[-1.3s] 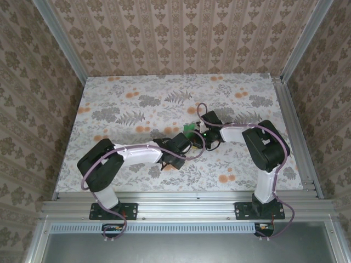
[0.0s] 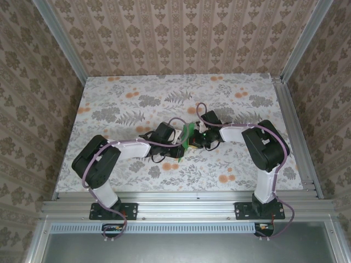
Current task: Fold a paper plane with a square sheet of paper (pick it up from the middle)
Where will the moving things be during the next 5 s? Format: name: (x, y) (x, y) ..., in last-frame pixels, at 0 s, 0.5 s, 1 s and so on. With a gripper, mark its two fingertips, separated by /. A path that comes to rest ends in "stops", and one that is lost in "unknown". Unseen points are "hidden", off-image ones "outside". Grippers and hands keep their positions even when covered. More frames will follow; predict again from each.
robot's left gripper: (182, 152)/(183, 153) (182, 154)/(184, 154) (183, 154)/(184, 154) (183, 153)/(184, 154) (183, 153)/(184, 154) (182, 153)/(184, 154) (182, 154)/(183, 154) (181, 156)/(182, 156) (181, 157)/(182, 158) (180, 161)/(181, 162) (176, 163)/(178, 164)

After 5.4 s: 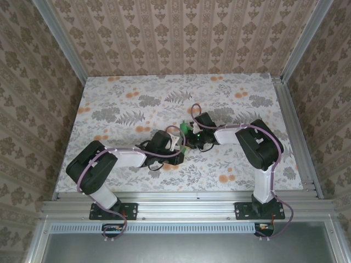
robot's right gripper: (182, 145)/(183, 145) (182, 145)/(183, 145) (183, 143)/(184, 144) (183, 143)/(184, 144) (183, 143)/(184, 144) (183, 143)/(184, 143) (182, 137)/(182, 137) (180, 140)/(181, 140) (182, 140)/(182, 140) (184, 136)/(185, 137) (185, 133)/(186, 133)

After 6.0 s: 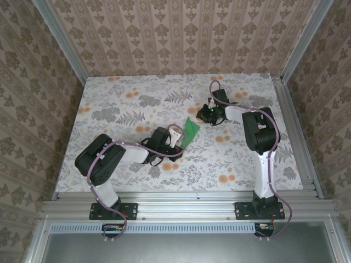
green paper plane: (189, 134) (189, 134) (189, 134) (189, 134) (189, 134) (190, 137) (190, 139) (191, 142) stops
robot's left gripper: (182, 153)/(182, 153) (182, 153)/(182, 153) (182, 154)/(182, 154) (183, 154)/(183, 154) (183, 154)/(183, 154) (182, 159)/(186, 161) (181, 151)/(188, 154) (181, 154)/(185, 156) (182, 153)/(182, 154) (179, 153)/(179, 153) (179, 154)/(179, 154)
robot's right gripper: (197, 117)/(198, 118) (183, 129)/(183, 130) (182, 131)/(183, 131) (185, 124)/(186, 125) (190, 117)/(191, 117) (198, 121)/(201, 123) (203, 136)/(208, 139) (205, 141)/(210, 144) (196, 144)/(201, 148) (189, 149)/(194, 153) (183, 148)/(188, 152)

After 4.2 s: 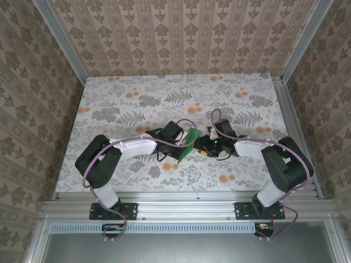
robot's left gripper: (180, 153)/(180, 153) (180, 154)/(180, 154) (179, 153)/(179, 153) (179, 152)/(179, 152) (178, 152)/(178, 152) (177, 151)/(177, 151) (175, 151)/(177, 151) (168, 145)/(173, 145) (161, 151)/(167, 150) stops
robot's right gripper: (193, 147)/(198, 151) (185, 148)/(191, 152) (182, 148)/(187, 152) (182, 149)/(186, 152) (181, 149)/(183, 151) (181, 150)/(183, 152) (181, 150)/(181, 150) (191, 149)/(191, 149) (191, 153)/(193, 153) stops

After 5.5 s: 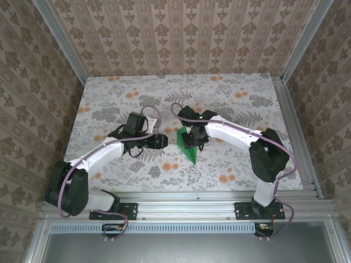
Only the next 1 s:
robot's left gripper: (158, 141)/(167, 142) (130, 126)/(148, 129) (103, 130)/(123, 128)
robot's right gripper: (188, 146)/(194, 144) (200, 135)/(214, 132) (232, 126)/(251, 127)

